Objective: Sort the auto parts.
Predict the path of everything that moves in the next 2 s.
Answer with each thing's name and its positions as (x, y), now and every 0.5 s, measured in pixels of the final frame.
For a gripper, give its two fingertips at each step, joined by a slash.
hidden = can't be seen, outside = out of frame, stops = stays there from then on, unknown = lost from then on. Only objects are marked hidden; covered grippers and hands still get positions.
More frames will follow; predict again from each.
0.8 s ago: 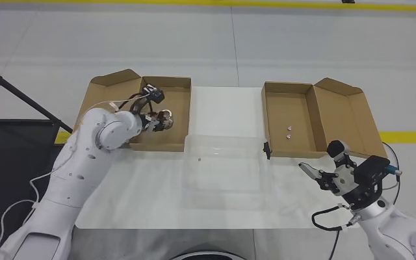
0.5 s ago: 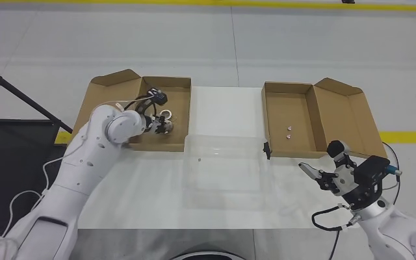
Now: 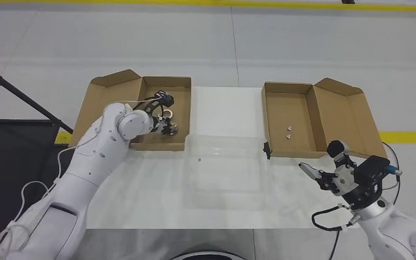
robot's left gripper: (167, 124)/(175, 129) (158, 111)/(184, 129) (153, 103)/(184, 128) (139, 111)/(175, 135) unknown
robot's right gripper: (298, 165)/(335, 141) (298, 165)/(335, 141) (301, 153)/(340, 136) (306, 141)/(345, 128) unknown

